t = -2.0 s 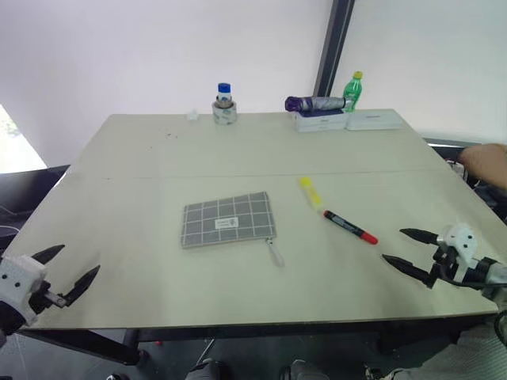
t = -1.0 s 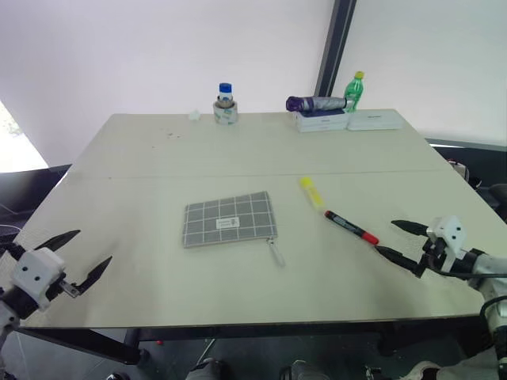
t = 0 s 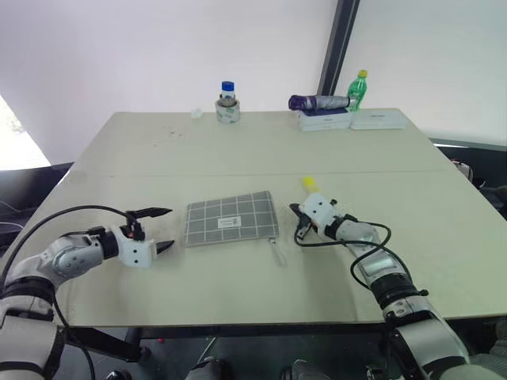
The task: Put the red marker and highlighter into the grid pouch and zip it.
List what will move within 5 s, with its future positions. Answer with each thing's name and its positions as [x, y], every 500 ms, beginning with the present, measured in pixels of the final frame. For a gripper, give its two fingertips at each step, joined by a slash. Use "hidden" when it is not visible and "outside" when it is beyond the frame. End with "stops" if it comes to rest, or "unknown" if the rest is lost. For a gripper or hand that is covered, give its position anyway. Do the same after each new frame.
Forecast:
gray grid pouch: [229, 219] [232, 219] [233, 217] [230, 214] [225, 212] [224, 211] [227, 209] [233, 207] [237, 207] stops
left gripper: [173, 210]/[175, 241] [191, 207]/[192, 239] [200, 223]/[197, 233] [198, 225]/[196, 231] [194, 222]/[192, 229] [193, 221]/[192, 228] [197, 220]/[196, 228] [204, 218]/[203, 226] [208, 218]/[207, 226] stops
right gripper: [294, 204]/[289, 206] [287, 204]/[282, 206] [284, 203]/[280, 205] [282, 208]/[271, 213] [279, 216]/[259, 227] [269, 219]/[255, 229] [244, 222]/[240, 226] [211, 227]/[207, 235] [208, 232]/[203, 251] [257, 212]/[248, 227] [253, 209]/[251, 212]

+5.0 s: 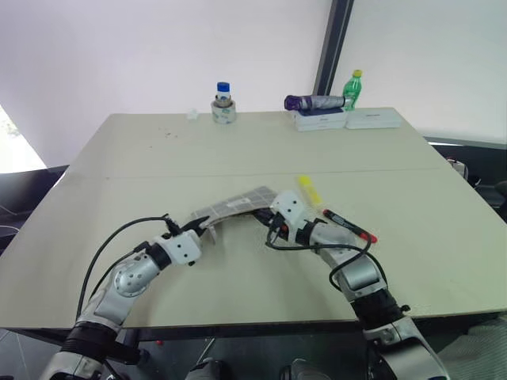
gray grid pouch: [239, 205] [236, 206] [229, 204] [230, 204] [230, 206] [234, 206] [241, 208] [253, 216] [257, 210] [253, 213] [254, 215]
yellow highlighter: [312, 195] [312, 195] [312, 195] [312, 195] [307, 195] [295, 194] [283, 218] [265, 222] hidden hidden hidden
left gripper: [210, 216]/[210, 224] [205, 216]/[205, 223] [198, 214]/[199, 222] [199, 214]/[200, 222] [200, 216]/[201, 224] [203, 215]/[204, 223] [211, 219]/[210, 227] [227, 223]/[225, 230] [226, 218]/[224, 226] [220, 218]/[218, 226] [222, 221]/[221, 228]
right gripper: [253, 209]/[251, 212] [257, 211]/[255, 215] [295, 180]/[292, 184] [317, 182]/[302, 196] [311, 188]/[300, 203] [307, 199]/[297, 207] [292, 217]/[284, 228] [265, 221]/[262, 230] [264, 205]/[260, 240] [330, 210]/[314, 237] [368, 219]/[346, 236]

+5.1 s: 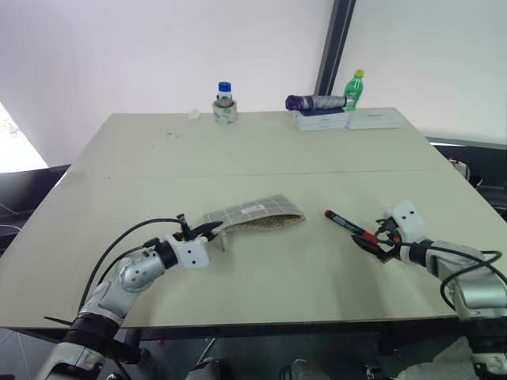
gray grid pouch: [255, 215] [255, 215] [260, 215] [266, 216] [268, 220] [273, 223] [278, 229] [276, 228] [267, 230] [264, 233] [264, 235]
red and black marker: [351, 226] [342, 227] [294, 231] [272, 223] [265, 220] [266, 219] hidden hidden hidden hidden hidden
left gripper: [223, 222]/[222, 229] [223, 220]/[221, 228] [227, 215]/[225, 223] [233, 217]/[231, 225] [235, 220]/[233, 228] [238, 224]/[236, 231] [245, 231]/[242, 238] [242, 230]/[239, 237] [229, 233]/[227, 242] [202, 232]/[207, 251] [152, 234]/[169, 257]
right gripper: [374, 222]/[351, 236] [349, 230]/[343, 236] [305, 232]/[302, 241] [276, 217]/[276, 230] [273, 215]/[271, 242] [283, 240]/[275, 269] [235, 246]/[222, 267] [242, 251]/[237, 257] [297, 252]/[292, 258] [328, 238]/[321, 249] [349, 225]/[337, 244]

